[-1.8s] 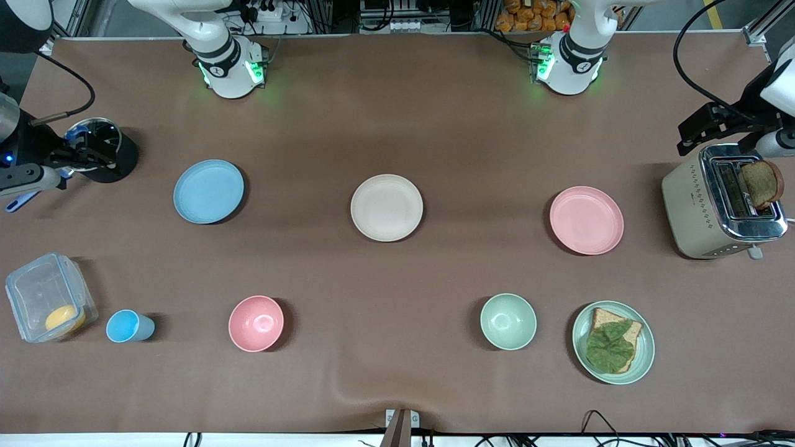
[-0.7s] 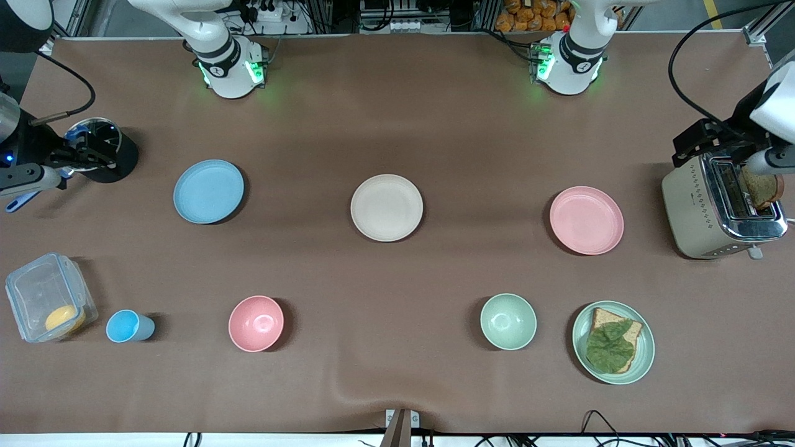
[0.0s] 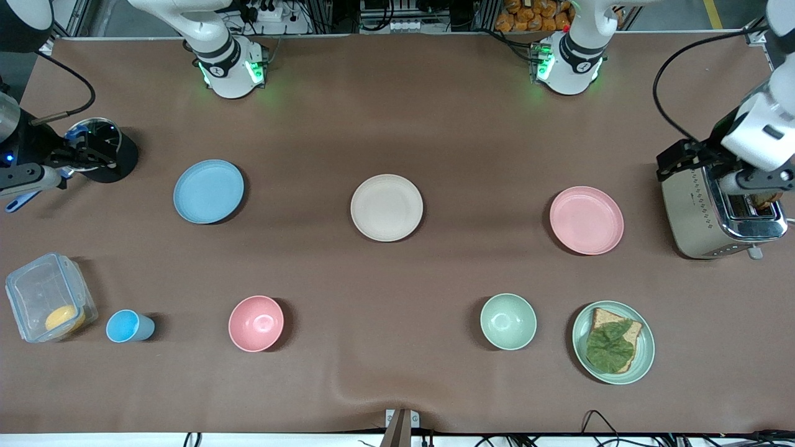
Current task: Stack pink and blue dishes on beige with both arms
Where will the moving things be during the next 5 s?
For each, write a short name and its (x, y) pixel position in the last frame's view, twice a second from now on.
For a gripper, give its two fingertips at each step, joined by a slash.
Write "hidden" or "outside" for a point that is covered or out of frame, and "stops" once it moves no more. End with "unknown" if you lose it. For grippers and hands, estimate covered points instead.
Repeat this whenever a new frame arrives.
pink plate: (586, 220) (586, 220) (586, 220) (586, 220) (586, 220) (586, 220) (586, 225) (575, 233) (542, 229) (482, 213) (411, 195)
robot's left gripper: (661, 177)/(712, 175) (642, 205)/(684, 201) (624, 223)/(661, 219) (623, 229)/(650, 227) (619, 229)/(640, 227) (617, 228)/(632, 227) (620, 228)/(623, 228) (613, 233)/(616, 233) (586, 227)/(588, 227) (521, 210)/(523, 210) (445, 188)/(447, 188)

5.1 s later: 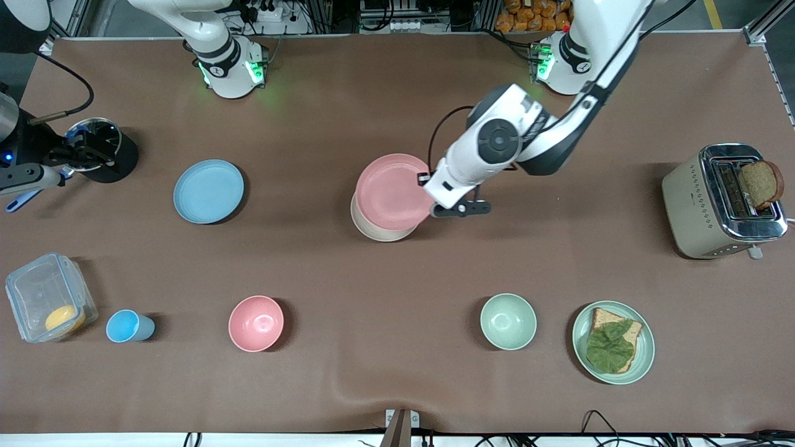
pink plate: (396, 191) (393, 198) (385, 200) stops
robot's left gripper: (434, 186)/(436, 186) (428, 193)/(430, 193) (419, 194)/(421, 194) (419, 196)/(421, 196) (419, 198)/(422, 198) (409, 206)/(431, 204) (446, 208)/(484, 205) (517, 207)/(561, 199) (600, 181)/(652, 176) (674, 166)/(730, 166) (680, 159)/(737, 160)
robot's right gripper: (67, 181)/(116, 170) (62, 182)/(111, 171) (79, 184)/(125, 174) (81, 180)/(124, 174) (104, 187)/(141, 181) (137, 189)/(169, 185) (149, 191)/(177, 187) (166, 191)/(183, 189) (176, 190)/(177, 190) (167, 192)/(168, 192) (181, 204)/(182, 204)

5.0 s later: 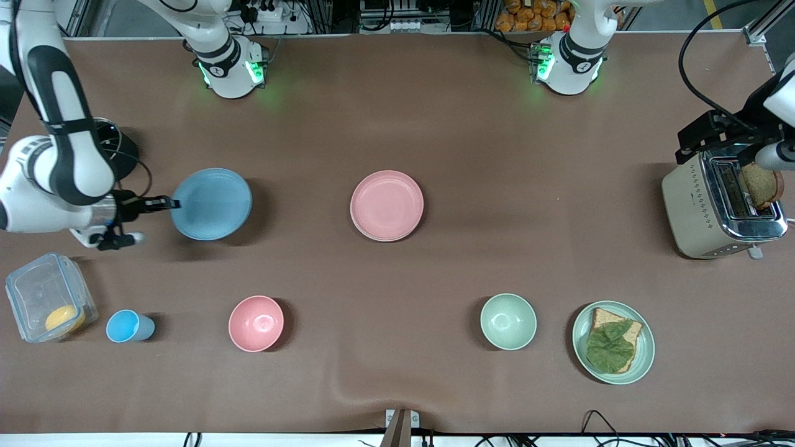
blue plate: (211, 204) (290, 195) (368, 183) (379, 191) (384, 197) (385, 200) stops
robot's left gripper: (680, 160)/(737, 161) (689, 148)/(748, 149) (688, 150)/(747, 150) (689, 153)/(746, 153) (689, 153)/(746, 153) (690, 154)/(747, 153) (690, 154)/(747, 153) (690, 154)/(747, 153) (688, 154)/(745, 154) (685, 154)/(742, 154) (681, 153)/(738, 154)
robot's right gripper: (177, 204)/(178, 203) (254, 201)/(255, 201) (333, 186)/(334, 185) (346, 194)/(347, 194) (348, 196)/(350, 195) (349, 201)/(354, 200) (332, 210)/(359, 205) (263, 210)/(302, 200) (194, 196)/(239, 186) (119, 194)/(166, 187) (66, 184)/(116, 179)

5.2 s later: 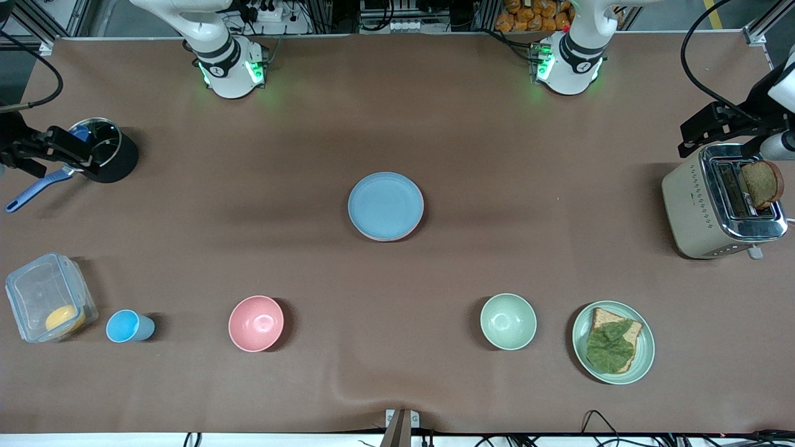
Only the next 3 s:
robot's left gripper: (682, 153)/(740, 154) (684, 153)/(741, 154) (682, 153)/(739, 154) (676, 154)/(733, 155) (672, 156)/(728, 157) (667, 156)/(722, 157) (667, 155)/(722, 156)

